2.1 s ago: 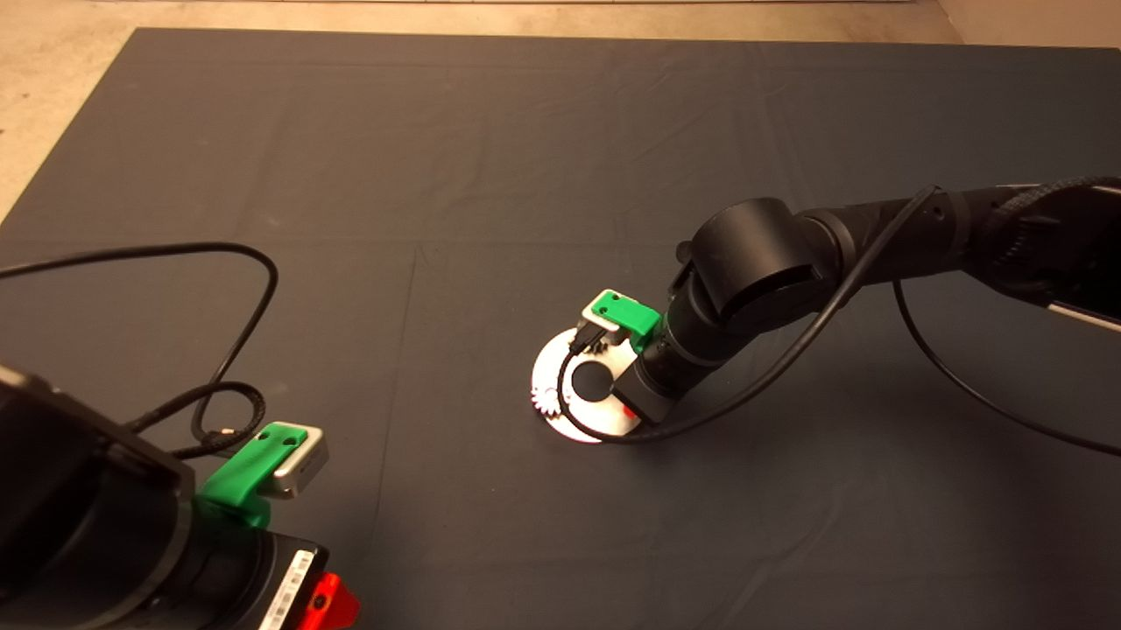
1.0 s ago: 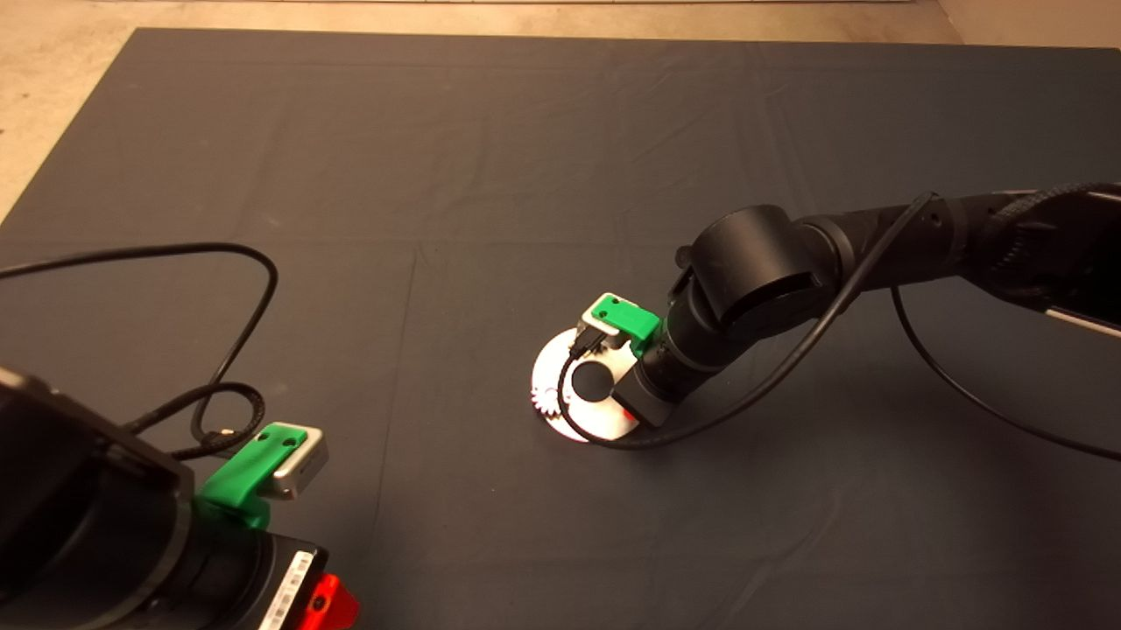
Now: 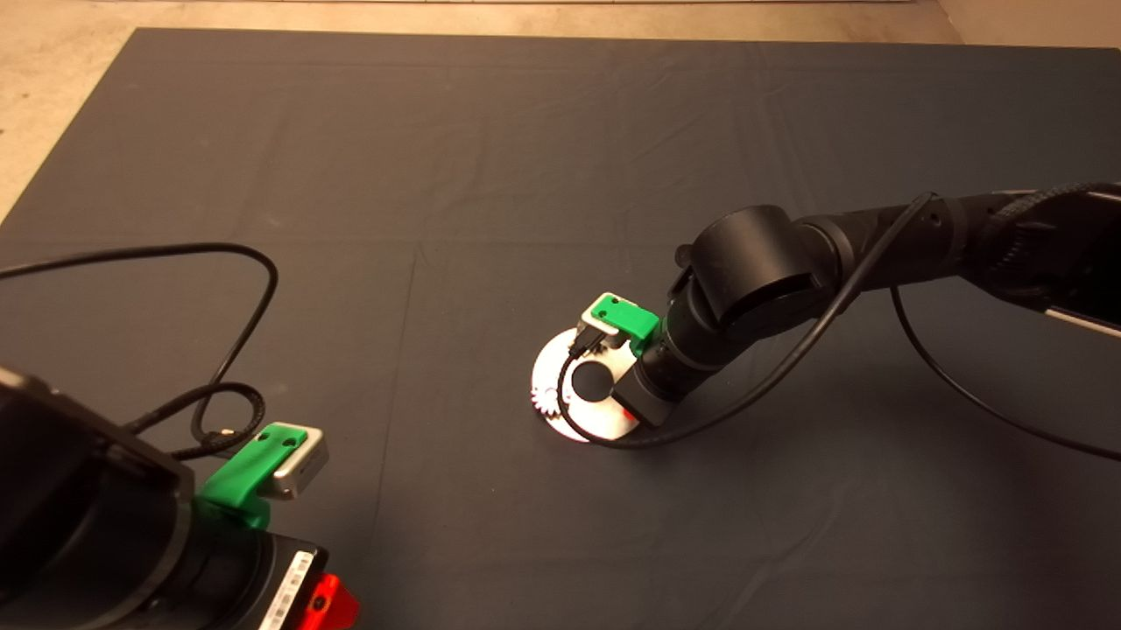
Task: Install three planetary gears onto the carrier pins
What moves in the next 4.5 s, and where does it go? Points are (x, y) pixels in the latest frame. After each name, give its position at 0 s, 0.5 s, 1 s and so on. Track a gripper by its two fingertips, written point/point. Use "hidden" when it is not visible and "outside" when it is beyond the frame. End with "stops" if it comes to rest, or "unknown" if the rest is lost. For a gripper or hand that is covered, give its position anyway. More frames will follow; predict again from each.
robot's right gripper: (630, 409)/(647, 389) (626, 406)/(644, 386) (624, 402)/(641, 383) (618, 397)/(636, 378) (617, 398)/(635, 378) (618, 400)/(635, 379) (620, 405)/(639, 382) (620, 410)/(642, 382) (620, 415)/(648, 380) (745, 406)/(792, 378)

